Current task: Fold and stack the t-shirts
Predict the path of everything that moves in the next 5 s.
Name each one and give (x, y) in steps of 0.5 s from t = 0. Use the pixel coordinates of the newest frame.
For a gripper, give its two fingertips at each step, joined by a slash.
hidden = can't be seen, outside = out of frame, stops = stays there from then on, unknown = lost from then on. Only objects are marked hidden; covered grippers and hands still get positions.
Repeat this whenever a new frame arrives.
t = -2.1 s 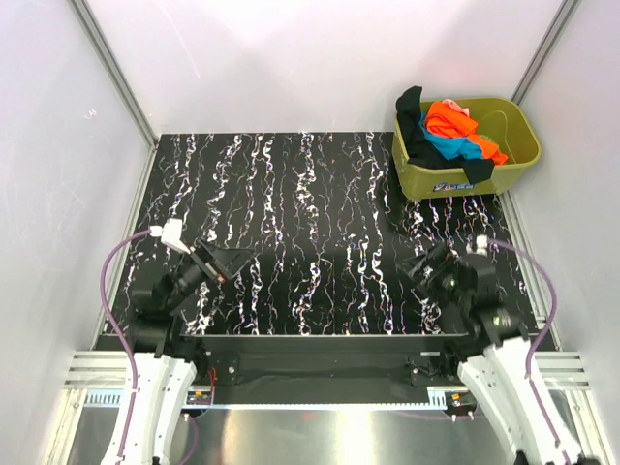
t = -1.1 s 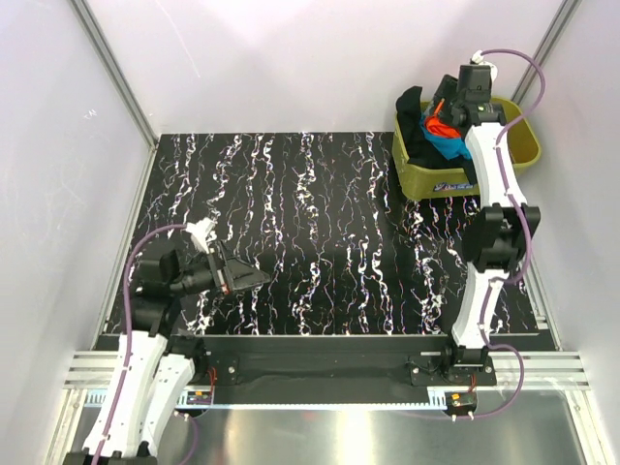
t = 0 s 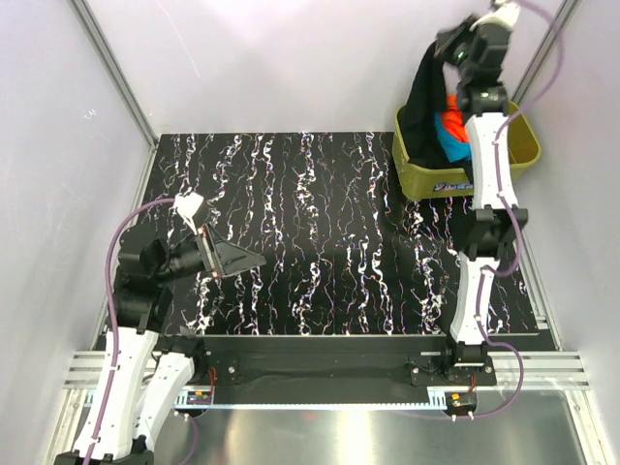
black t-shirt: (429, 122) (436, 142) (436, 138) (435, 129) (449, 99) (363, 163) (338, 248) (338, 248) (339, 245) stops
blue t-shirt: (456, 141) (455, 142) (454, 143) (454, 144) (443, 139) (448, 143) stops
orange t-shirt: (468, 128) (468, 130) (469, 130) (470, 131) (486, 116) (491, 124) stops
robot's left gripper: (260, 257)/(265, 256) (250, 256)/(257, 256) (233, 254)/(249, 252) (236, 245)/(252, 241) (232, 245)/(248, 242) (223, 233)/(242, 229) (252, 251)/(266, 246) (291, 253)/(313, 247) (289, 221)/(306, 212) (302, 213)/(314, 206) (307, 231)/(316, 228)
robot's right gripper: (439, 33)/(439, 33) outside (417, 102)/(449, 110) (435, 97)/(435, 97) outside (366, 31)/(377, 40) (348, 239)/(371, 247) (355, 269)/(379, 276) (335, 245)/(354, 251) (333, 228)/(345, 231) (335, 234)/(347, 237)

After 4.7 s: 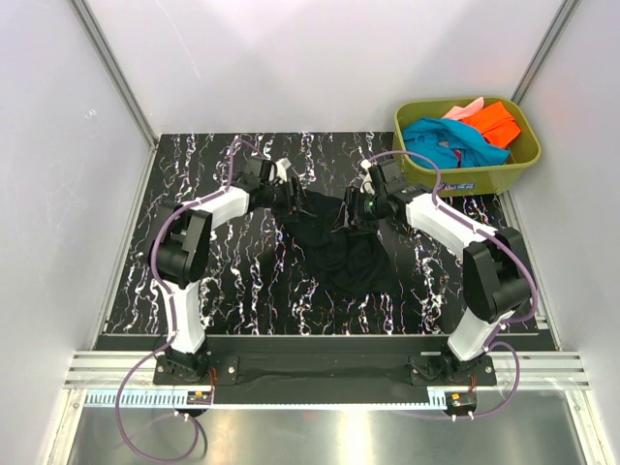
black t-shirt: (341, 243) (342, 242) (343, 234) (340, 244) (317, 260) (305, 265) (305, 265) (305, 265) (304, 262) (299, 270) (317, 294)
robot's left gripper: (302, 219)/(316, 214) (310, 230)/(310, 230) (325, 204)/(325, 204) (309, 230)/(310, 230) (210, 264)/(244, 249) (252, 253)/(281, 249) (256, 259)/(284, 259) (254, 262)/(278, 264) (265, 256)/(265, 256) (242, 221)/(242, 221) (165, 189)/(165, 189)
robot's right gripper: (334, 229)/(348, 233) (340, 232)/(340, 232) (391, 179)/(391, 179) (397, 167)/(397, 167) (286, 173)/(297, 178) (347, 251)/(362, 253) (363, 304)/(383, 308) (352, 308)/(378, 312) (369, 306)/(371, 307) (381, 252)/(381, 252) (393, 233)/(393, 233)

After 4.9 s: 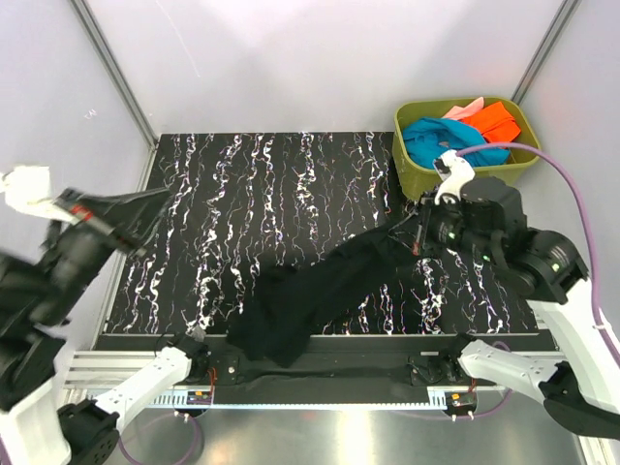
black t-shirt: (314, 294) (334, 298) (342, 298) (342, 298) (336, 295) (329, 289) (301, 277) (260, 262) (274, 256) (288, 240) (279, 209)
robot's left gripper: (171, 186)/(171, 186) (267, 250)/(283, 248) (278, 291)/(304, 288) (293, 286)/(293, 286) (258, 241)/(258, 241) (242, 241)/(242, 241) (234, 228)/(234, 228) (167, 195)/(167, 195) (109, 173)/(109, 173) (204, 149)/(204, 149) (186, 150)/(204, 140)
robot's right gripper: (392, 230)/(392, 230) (389, 237)/(389, 237) (407, 234)/(432, 238) (394, 264)/(416, 267) (388, 271)/(405, 273) (399, 271)/(417, 271) (405, 262)/(405, 262) (397, 225)/(397, 225) (403, 218)/(403, 218) (375, 154)/(375, 154) (374, 166)/(389, 168)

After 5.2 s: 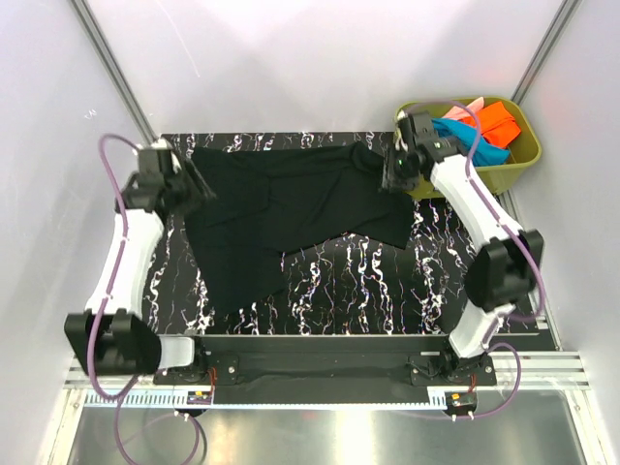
black t-shirt: (279, 209) (279, 209) (279, 209) (279, 209) (280, 207) (281, 205) (275, 219) (272, 222) (269, 225) (269, 224) (258, 214)
robot's left gripper: (198, 205)/(214, 194) (210, 280)/(224, 265) (211, 316)/(225, 300) (215, 321)/(223, 311) (213, 302)/(213, 302) (188, 267)/(188, 267) (146, 235)/(146, 235) (158, 239)/(158, 239) (159, 239)/(159, 239) (156, 245)/(156, 245) (112, 204)/(112, 204)
robot's right gripper: (382, 189)/(390, 190) (391, 224)/(400, 227) (392, 221)/(400, 223) (394, 225)/(402, 227) (393, 229)/(404, 232) (388, 242)/(400, 245) (377, 250)/(391, 255) (361, 287)/(377, 290) (359, 287)/(367, 290) (363, 285)/(363, 285) (395, 199)/(395, 199)

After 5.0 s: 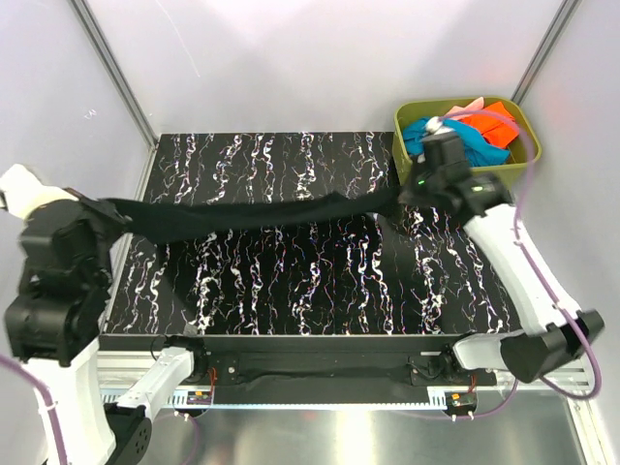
black t-shirt: (257, 213) (238, 240) (248, 199) (239, 154) (254, 151) (258, 150) (230, 123) (277, 190) (311, 245) (280, 233) (272, 214)
robot's left gripper: (107, 201)/(107, 201) (46, 145)/(46, 145) (14, 51)/(14, 51) outside outside outside outside outside (142, 116)/(142, 116) (121, 172)/(121, 172) (109, 143)/(109, 143)
robot's right gripper: (401, 194)/(401, 194) (422, 137)/(422, 137) (420, 86)/(420, 86) (473, 46)/(473, 46) outside outside outside (548, 16)/(548, 16) (364, 84)/(364, 84) (332, 113)/(332, 113) (346, 95)/(346, 95)

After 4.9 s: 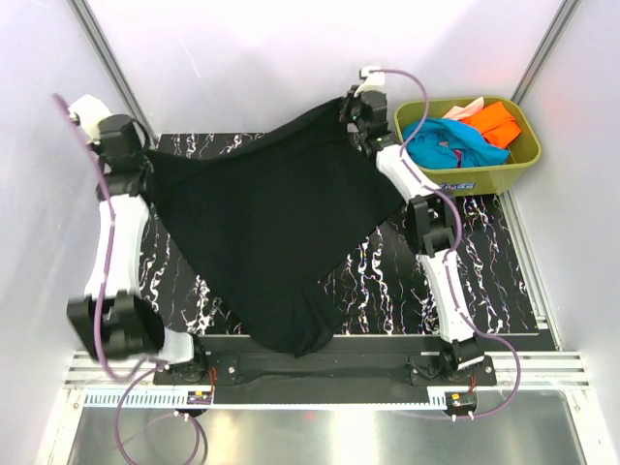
black t-shirt: (277, 221) (238, 171) (254, 200) (271, 229) (284, 255) (270, 243) (269, 242) (272, 243) stops
robot's left gripper: (116, 147)/(116, 147) (2, 140)/(2, 140) outside (27, 163)/(27, 163) (111, 209)/(111, 209) (118, 194)/(118, 194) (124, 200)/(124, 200) (150, 212)/(150, 212) (181, 222)/(181, 222) (182, 223)/(182, 223) (189, 229)/(189, 229)
robot's right gripper: (342, 100)/(342, 100) (405, 22)/(405, 22) (533, 5)/(533, 5) (405, 40)/(405, 40) (320, 117)/(320, 117) (325, 118)/(325, 118) (323, 119)/(323, 119) (316, 126)/(316, 126) (316, 126)/(316, 126) (321, 126)/(321, 126) (326, 125)/(326, 125)

